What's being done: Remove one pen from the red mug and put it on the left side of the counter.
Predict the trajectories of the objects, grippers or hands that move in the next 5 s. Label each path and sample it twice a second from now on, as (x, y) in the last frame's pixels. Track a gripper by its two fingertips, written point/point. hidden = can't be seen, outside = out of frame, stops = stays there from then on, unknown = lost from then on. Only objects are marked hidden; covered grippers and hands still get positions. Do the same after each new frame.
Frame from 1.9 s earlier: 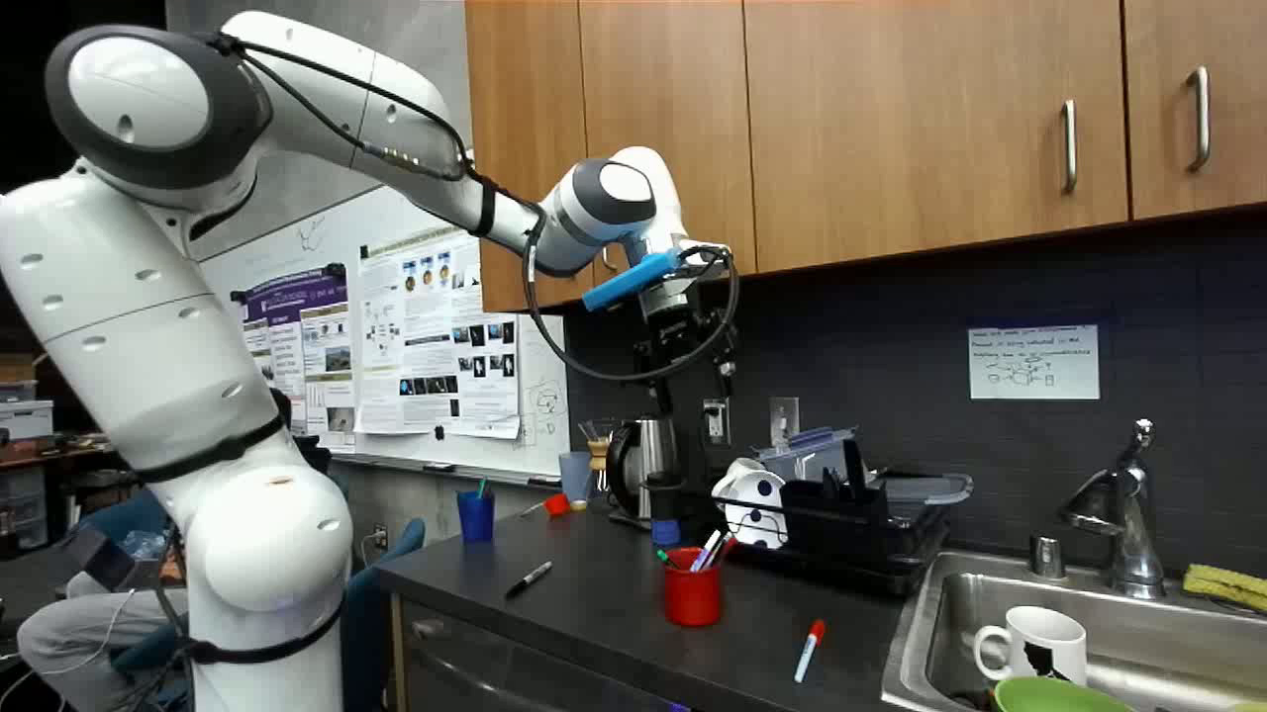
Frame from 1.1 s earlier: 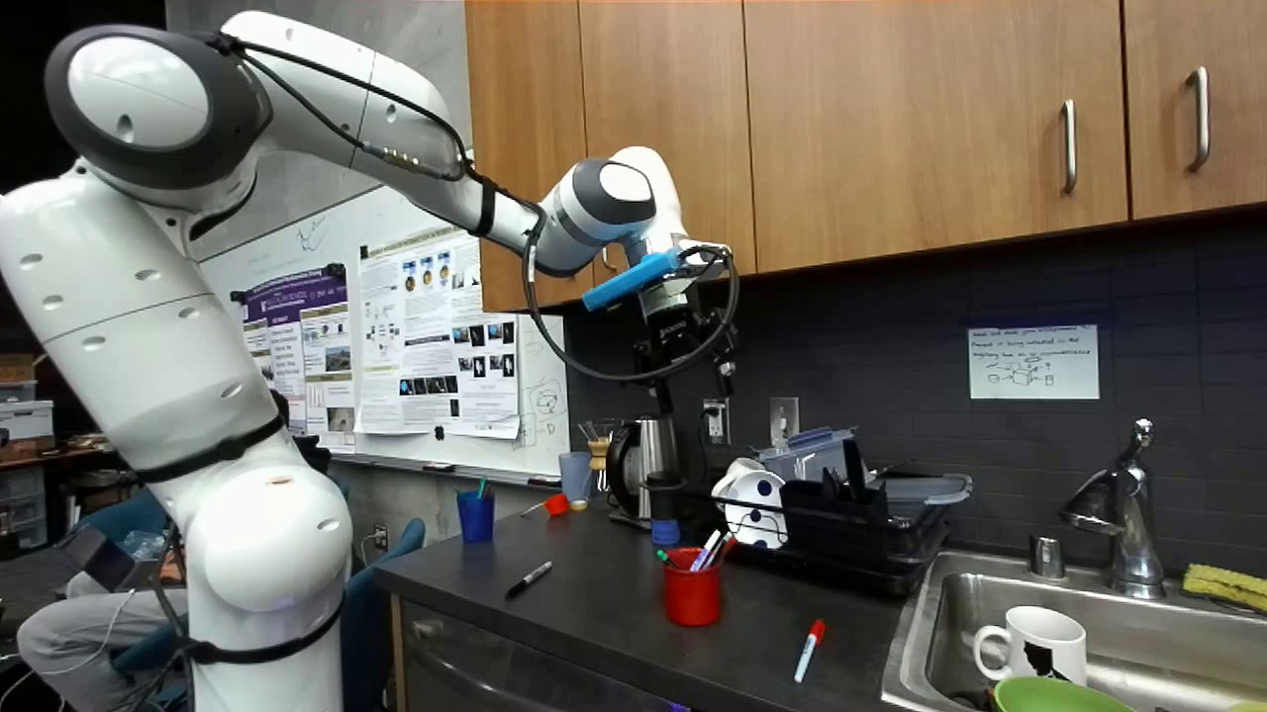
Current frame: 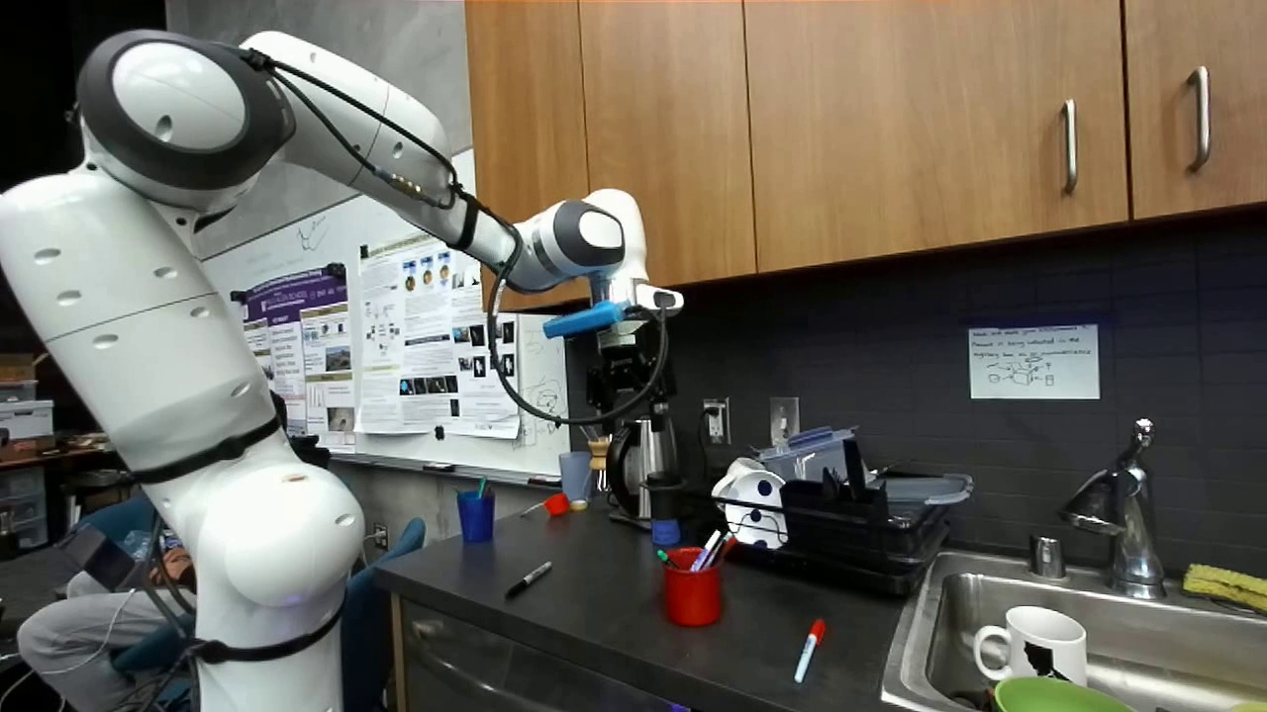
gripper: (656, 434)/(611, 437) (650, 465)/(607, 460) (657, 493)/(614, 485) (663, 518)/(621, 508) (663, 522)/(621, 512) (668, 543)/(625, 529) (664, 557)/(621, 540) (668, 567)/(626, 547) (678, 567)/(635, 548) (668, 577)/(645, 566) (661, 575)/(656, 573)

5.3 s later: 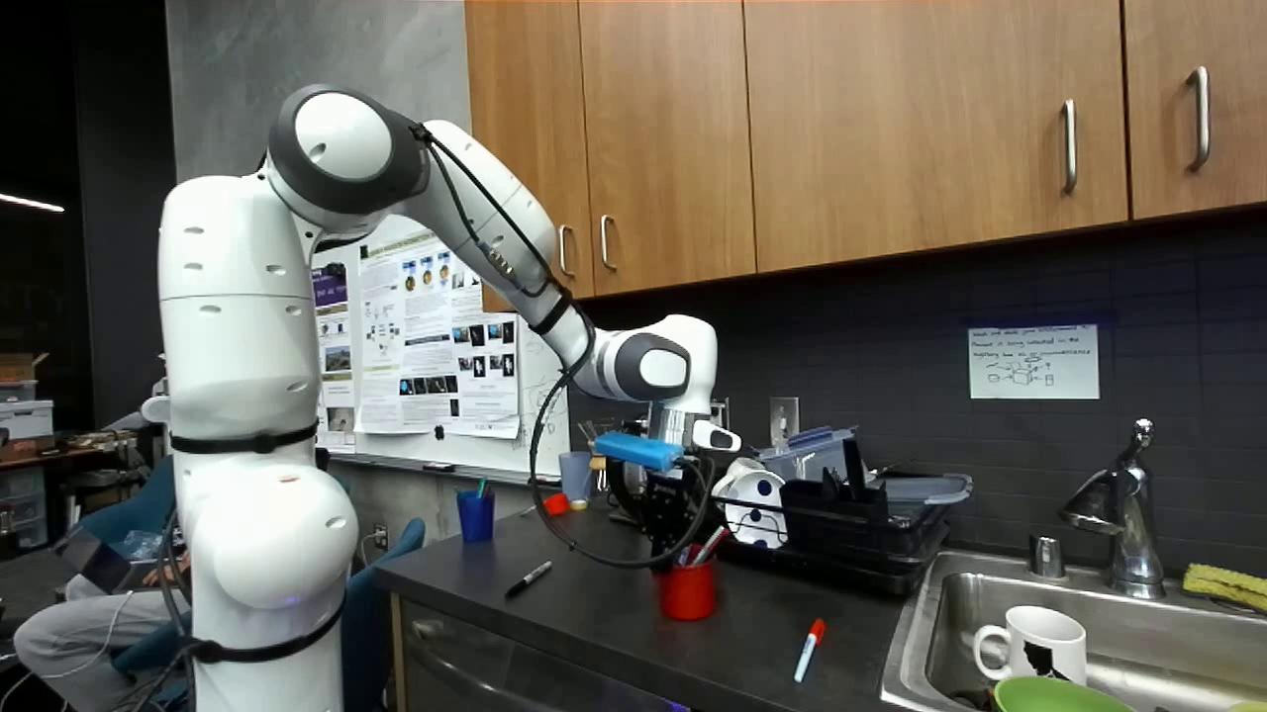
green pen: (677, 574) (683, 554) (683, 521) (661, 489) (633, 473) (605, 480) (590, 502) (579, 523) (575, 545) (568, 586) (565, 606)
gripper: (663, 574)/(657, 571) (670, 557)/(664, 554) (664, 519)/(658, 516) (645, 485)/(638, 483) (618, 465)/(611, 463) (588, 478)/(581, 476) (577, 512)/(571, 510) (569, 534)/(563, 533) (568, 552)/(562, 552) (566, 567)/(550, 565) (580, 565)/(539, 560)

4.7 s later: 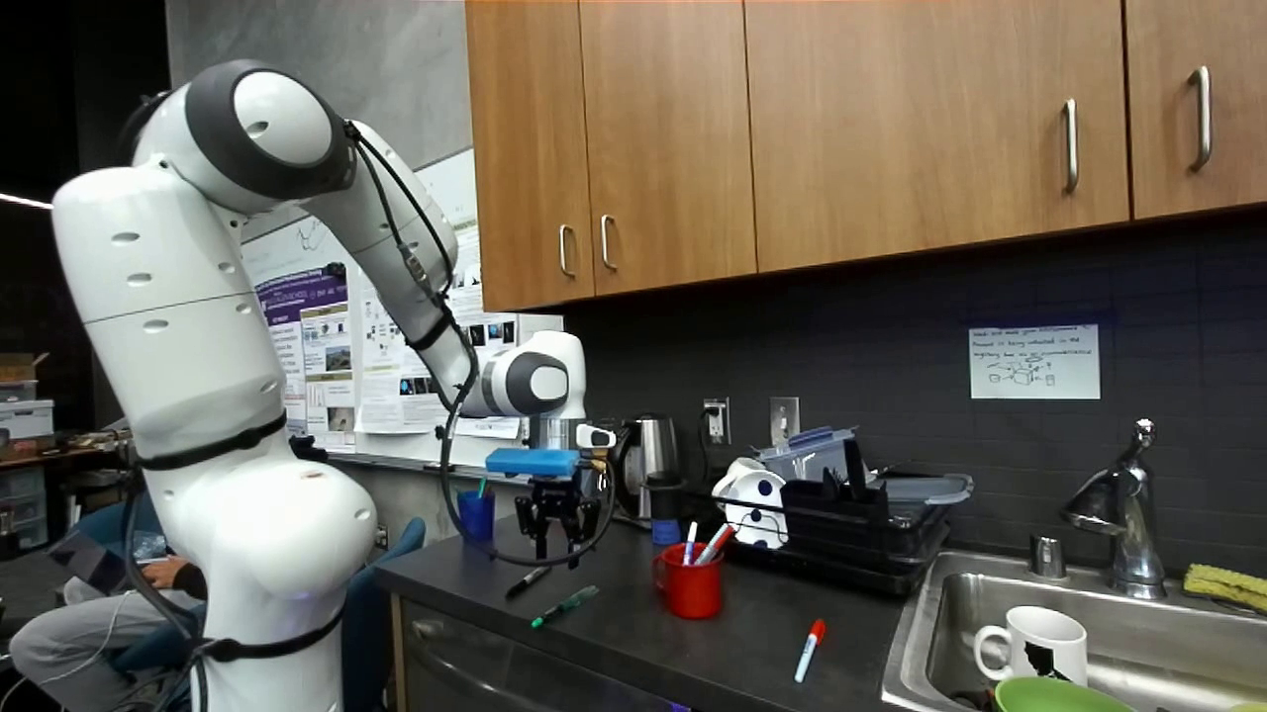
green pen: (564, 605) (566, 607) (566, 607) (566, 607) (566, 607) (566, 607) (563, 609) (559, 611) (564, 603) (576, 590) (588, 588)
gripper: (572, 569)/(544, 565) (586, 562)/(537, 556) (589, 565)/(541, 557) (588, 573)/(540, 564) (584, 588)/(536, 577) (579, 605)/(531, 592) (573, 619)/(530, 606) (560, 623)/(544, 618) (562, 614)/(556, 612) (576, 599)/(570, 598) (592, 594)/(581, 591)

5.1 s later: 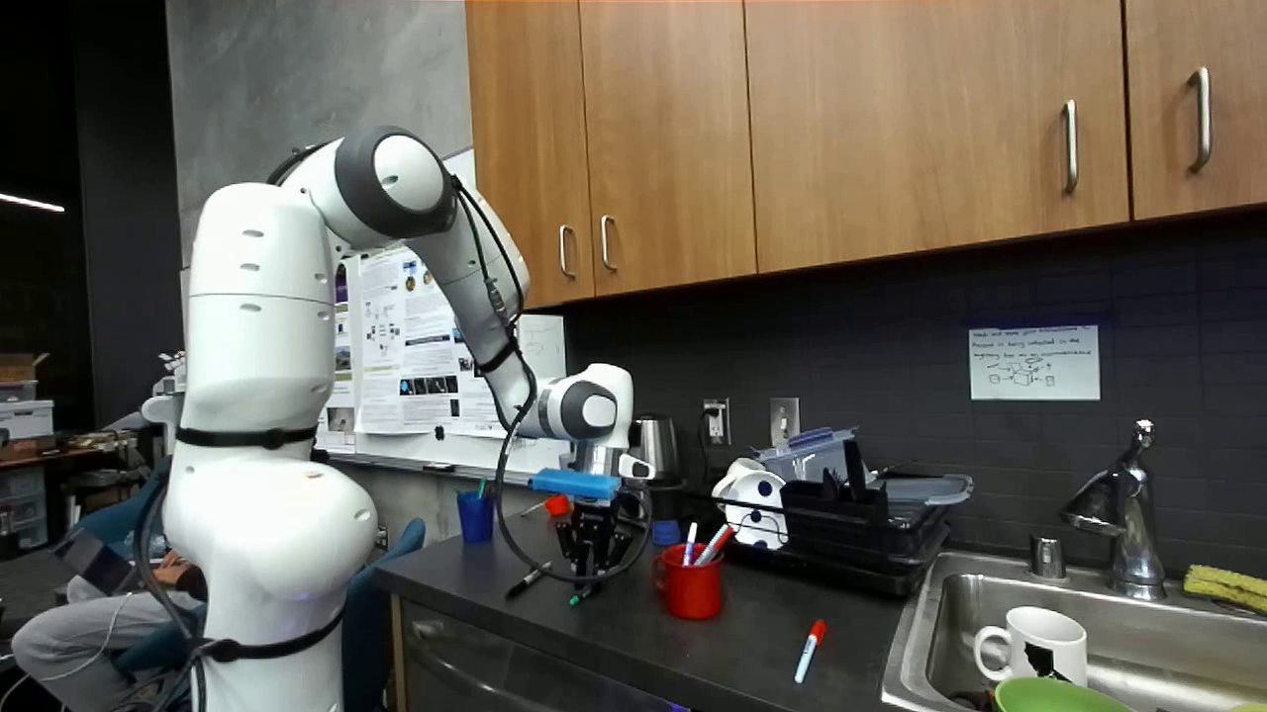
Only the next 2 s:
gripper: (595, 593)/(581, 589) (616, 581)/(578, 571) (640, 552)/(595, 541) (643, 520)/(597, 510) (639, 489)/(591, 485)

